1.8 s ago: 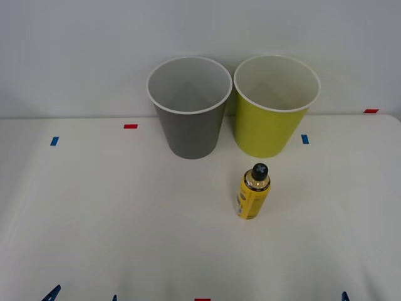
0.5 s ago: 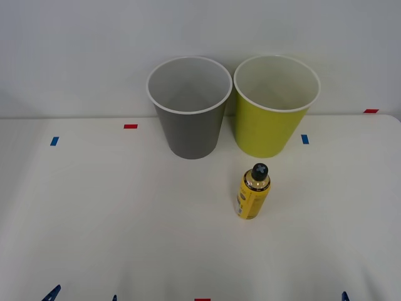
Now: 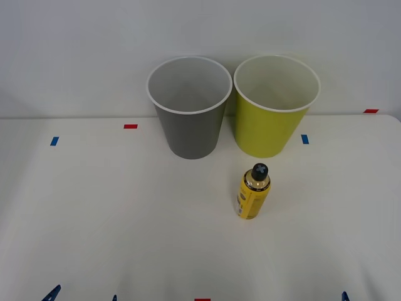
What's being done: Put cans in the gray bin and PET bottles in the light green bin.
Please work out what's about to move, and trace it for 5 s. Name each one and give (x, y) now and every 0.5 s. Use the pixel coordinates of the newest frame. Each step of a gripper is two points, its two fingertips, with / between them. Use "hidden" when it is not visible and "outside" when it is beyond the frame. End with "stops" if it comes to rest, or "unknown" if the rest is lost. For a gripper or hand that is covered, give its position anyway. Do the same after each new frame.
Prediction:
yellow PET bottle with black cap: (253, 193) (253, 193) (253, 193) (253, 193) (253, 193) (253, 193) (253, 193) (253, 192) (257, 191) (261, 190) (264, 192)
robot's right gripper: (348, 295)/outside (344, 295)/outside (341, 293)/(399, 292) (306, 272)/(359, 263) (280, 243)/(327, 231) (261, 224)/(304, 210) (249, 206)/(290, 194) (239, 195)/(278, 181) (235, 184)/(274, 170) (249, 179)/(265, 173) (258, 178)/(263, 176)

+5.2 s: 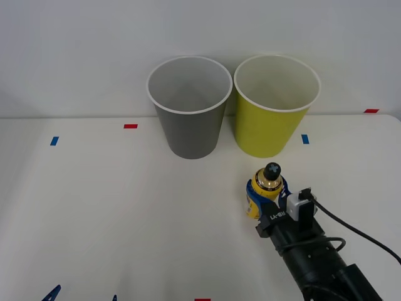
yellow PET bottle with black cap: (264, 192) (263, 180) (272, 152) (286, 99) (298, 52) (299, 39) (298, 32) (293, 33) (262, 85) (271, 114) (270, 125)
robot's right gripper: (256, 176)/(261, 175) (253, 164)/(258, 162) (261, 135)/(267, 132) (274, 81)/(280, 79) (292, 30)/(299, 29) (294, 18)/(300, 17) (292, 12)/(298, 11) (287, 15)/(292, 14) (265, 17)/(303, 11) (280, 54)/(329, 48) (304, 120)/(352, 117)

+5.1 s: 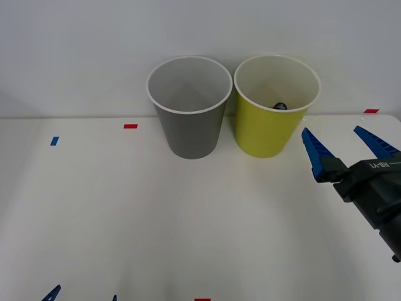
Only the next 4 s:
yellow PET bottle with black cap: (270, 127) (263, 125) (261, 123) stops
robot's right gripper: (307, 128)/(355, 126) (320, 167)/(368, 162) (320, 185)/(368, 182) (331, 169)/(387, 166) (333, 212)/(388, 212) (333, 268)/(392, 270) (334, 292)/(393, 300) outside outside

